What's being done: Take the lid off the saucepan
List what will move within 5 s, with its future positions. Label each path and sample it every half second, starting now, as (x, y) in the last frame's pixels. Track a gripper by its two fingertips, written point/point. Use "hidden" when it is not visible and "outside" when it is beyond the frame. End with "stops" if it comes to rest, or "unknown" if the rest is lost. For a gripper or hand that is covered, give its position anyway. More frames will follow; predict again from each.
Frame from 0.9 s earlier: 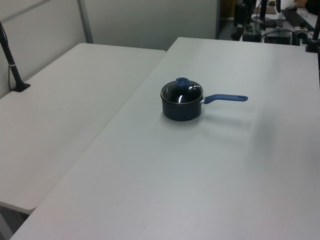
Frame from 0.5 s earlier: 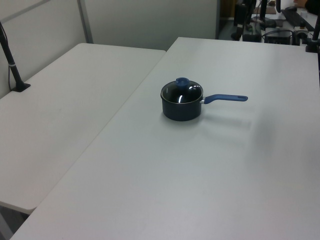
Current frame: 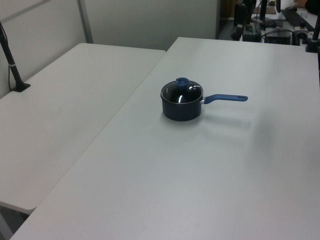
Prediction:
glass lid with blue knob: (182, 91) (182, 91) (182, 91) (182, 91) (182, 91) (182, 90) (201, 77) (244, 64) (250, 88) (249, 95) (249, 96)
gripper: (247, 24)/(240, 33) (245, 27)/(239, 36) (215, 42)/(204, 51) (190, 67)/(178, 74) (188, 76)/(176, 85) (184, 81)/(175, 87) (196, 66)/(187, 72) (245, 50)/(242, 57) (252, 80)/(250, 88) (254, 78)/(249, 89) (254, 32)/(246, 42)

